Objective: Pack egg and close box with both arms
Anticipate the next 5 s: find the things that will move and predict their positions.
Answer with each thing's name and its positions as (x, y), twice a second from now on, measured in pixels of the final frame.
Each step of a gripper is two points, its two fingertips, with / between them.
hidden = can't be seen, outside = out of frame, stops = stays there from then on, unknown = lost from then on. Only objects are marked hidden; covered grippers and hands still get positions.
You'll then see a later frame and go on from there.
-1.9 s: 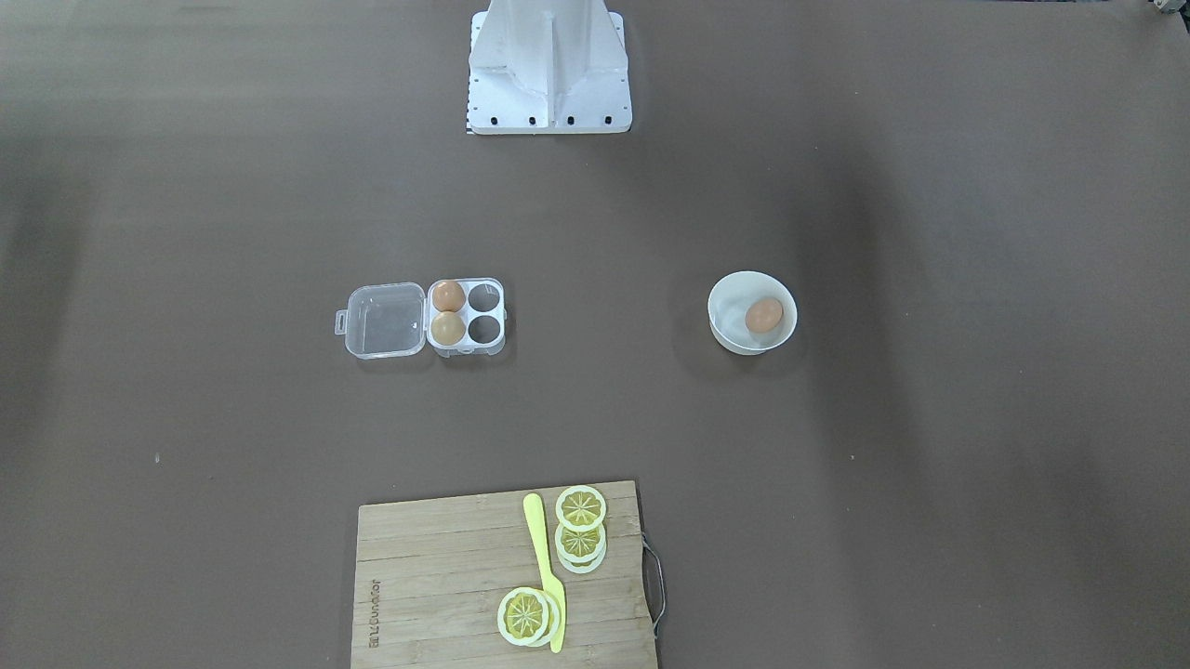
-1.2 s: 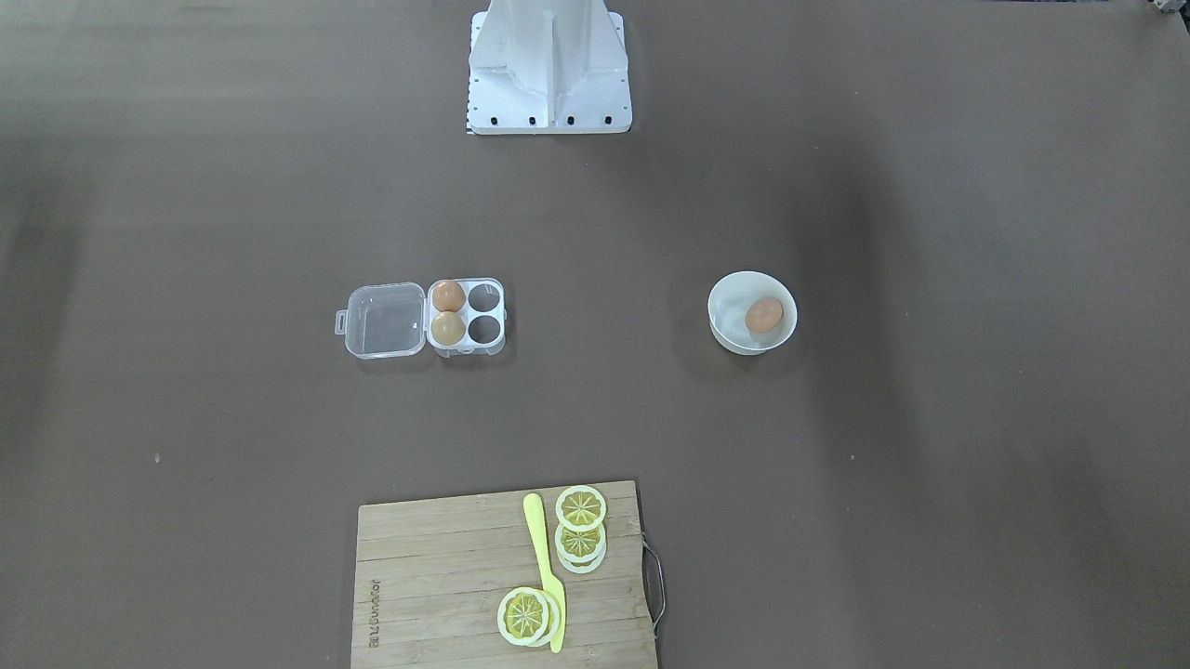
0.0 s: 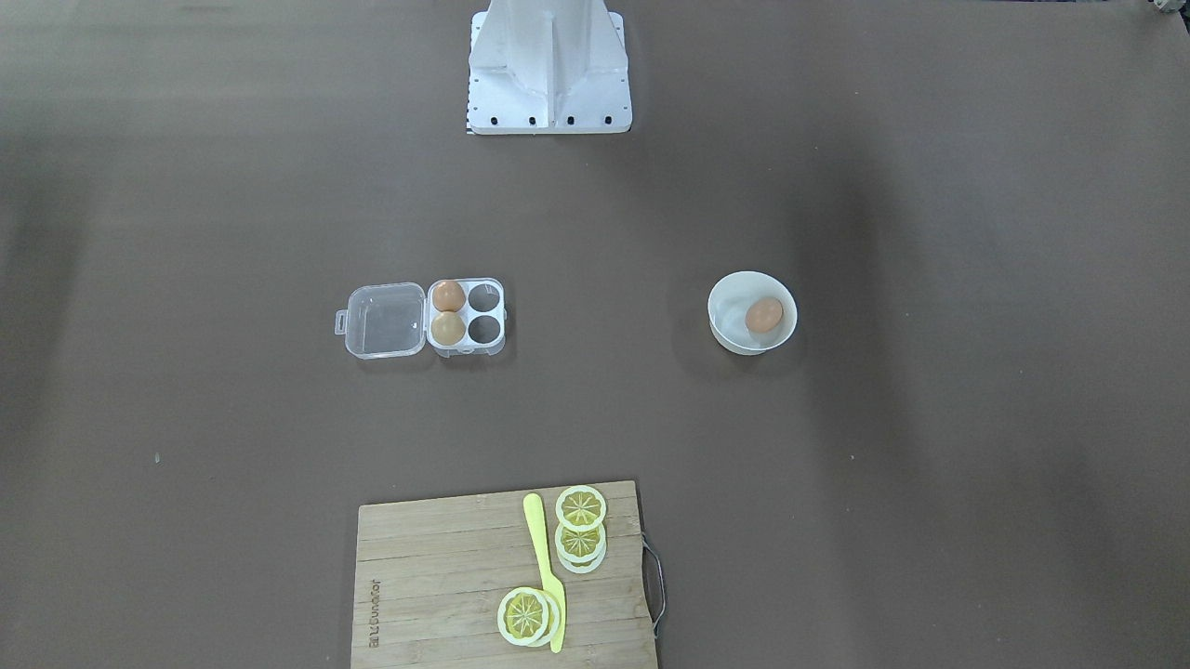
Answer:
robot's left gripper: outside outside outside (1157, 307)/(1085, 316) (990, 292)/(921, 300) (864, 281)/(796, 286) (806, 278)/(747, 279) (791, 286)/(739, 286) (786, 305)/(736, 304) (782, 313)/(733, 311) (781, 320)/(733, 319)

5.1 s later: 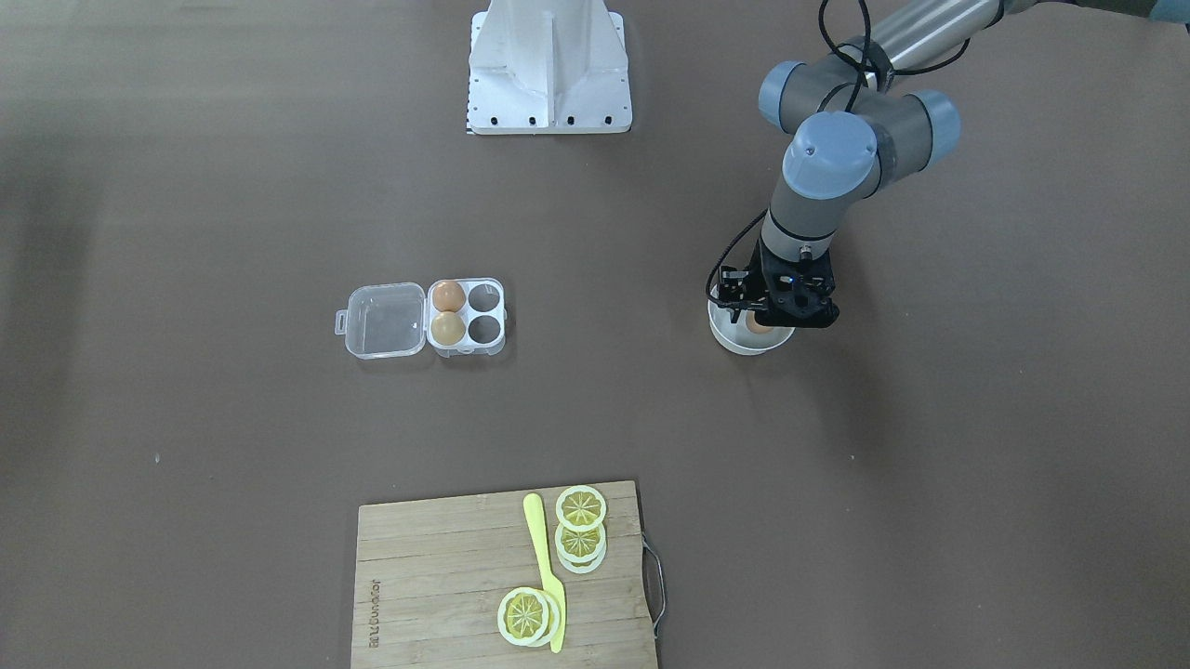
brown egg: (762, 318) (762, 318) (761, 318) (761, 312) (761, 301) (759, 290) (697, 281) (636, 272) (585, 271) (543, 278) (503, 285)
robot's left gripper: (782, 321)/(733, 319) (780, 318)/(732, 317) (780, 317)/(735, 316) (778, 315)/(733, 313) (770, 315)/(739, 314) (772, 293)/(740, 290) (733, 285)/(701, 285) (640, 281)/(609, 280) (575, 261)/(545, 257) (545, 262)/(511, 257) (520, 291)/(485, 287)
robot's right gripper: outside outside outside outside outside outside outside (22, 335)/outside (63, 333)/outside (92, 331)/(26, 342) (112, 330)/(46, 340)

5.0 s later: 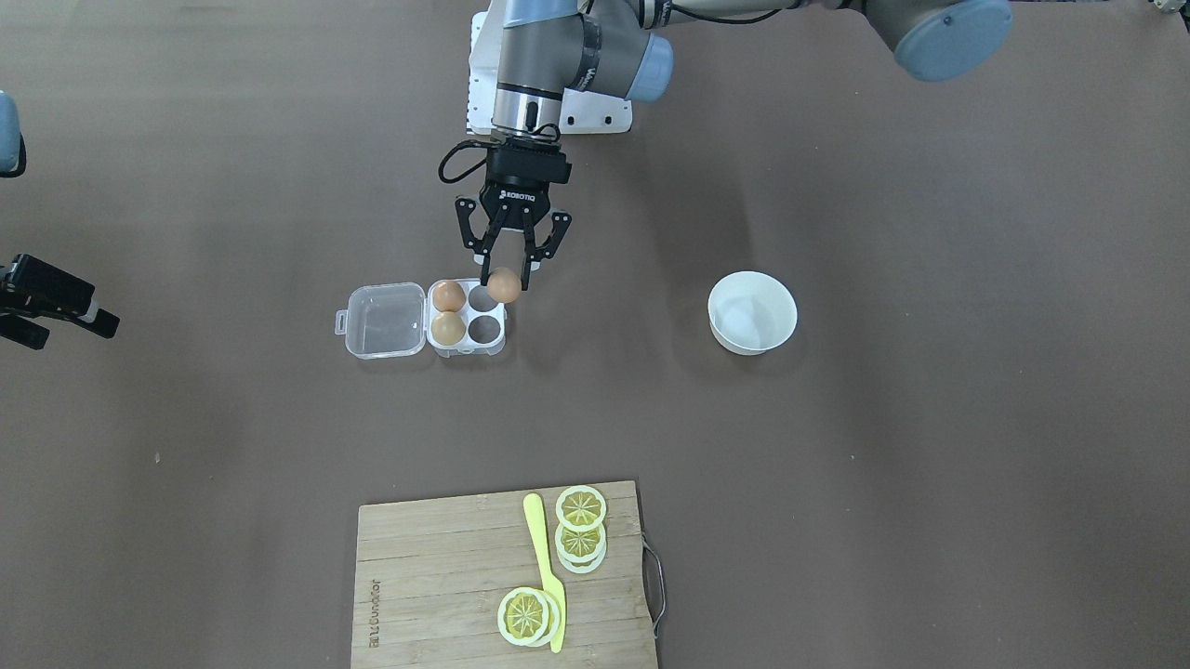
brown egg: (504, 284) (495, 300) (487, 316) (485, 320) stops
robot's left gripper: (522, 289)/(487, 285) (509, 316)/(474, 313) (501, 325)/(466, 322) (500, 325)/(465, 322) (500, 324)/(465, 321) (498, 322)/(461, 320) (510, 317)/(447, 314) (497, 319)/(424, 314) (543, 342)/(476, 344) (550, 348)/(536, 349) (552, 348)/(552, 348)
robot's right gripper: (111, 330)/(45, 340) (124, 330)/(58, 341) (127, 330)/(62, 340) (129, 330)/(64, 340) (130, 329)/(66, 338) (131, 328)/(67, 337) (131, 328)/(67, 337) (165, 332)/(99, 341) (299, 339)/(234, 347) (341, 325)/(282, 336) (336, 333)/(290, 349)

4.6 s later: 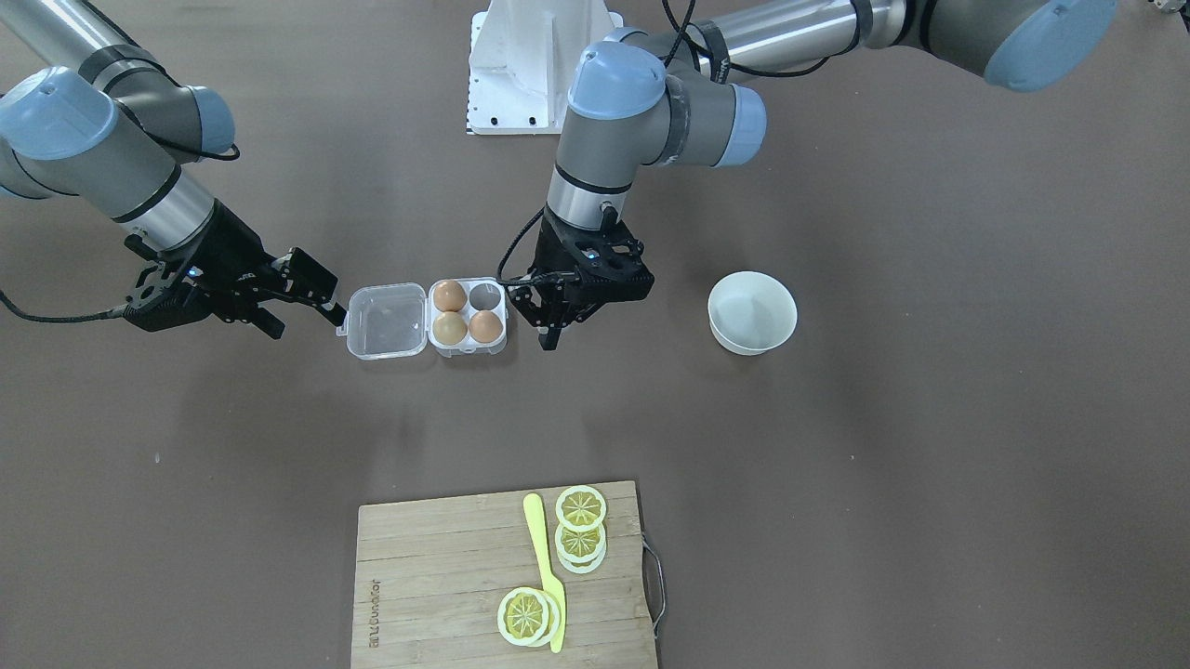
robot's right gripper: (341, 324)/(284, 336) (335, 333)/(291, 348) (346, 326)/(310, 337) (357, 316)/(325, 327) (358, 316)/(327, 326) (361, 318)/(334, 326) (362, 318)/(339, 325) stops

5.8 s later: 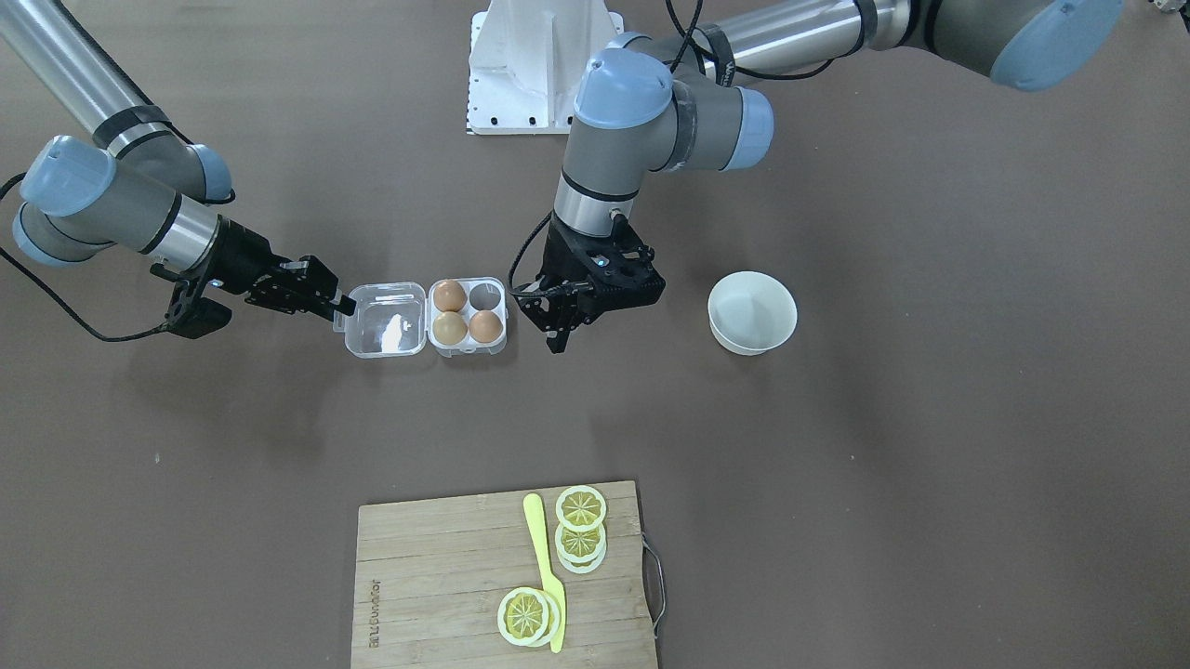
robot's left gripper: (555, 351)/(555, 351) (555, 351)/(555, 351) (556, 352)/(556, 352) (556, 352)/(556, 352) (560, 352)/(560, 352) (551, 345)/(551, 345) (541, 342)/(541, 342) (525, 335)/(525, 335) (520, 335)/(520, 335) stops

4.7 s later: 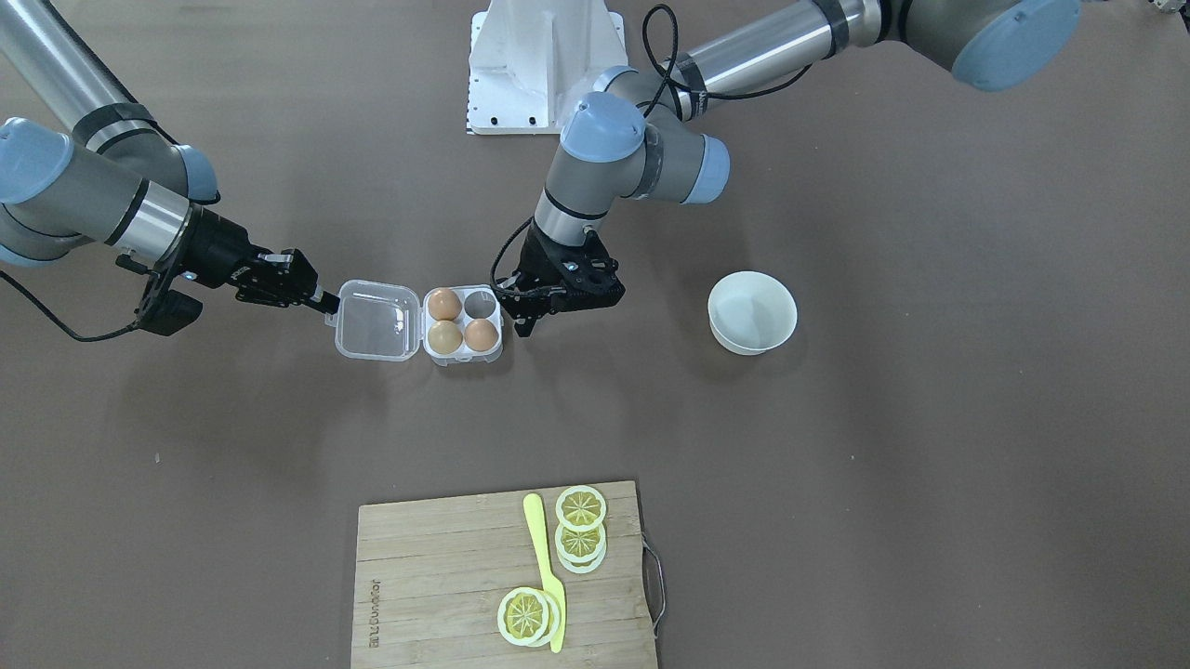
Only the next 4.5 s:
clear plastic egg box with hinged lid: (418, 323) (419, 322) (420, 320) (420, 318) (424, 316) (428, 314) (433, 313) (436, 312) stops
robot's right gripper: (339, 310)/(338, 310) (343, 304)/(342, 305) (346, 299)/(346, 300) (350, 294)/(349, 294) (357, 287)/(356, 287) (374, 280)/(373, 280) (394, 275)/(394, 276) (400, 274)/(399, 274) (412, 272)/(411, 272) (424, 270)/(423, 271)

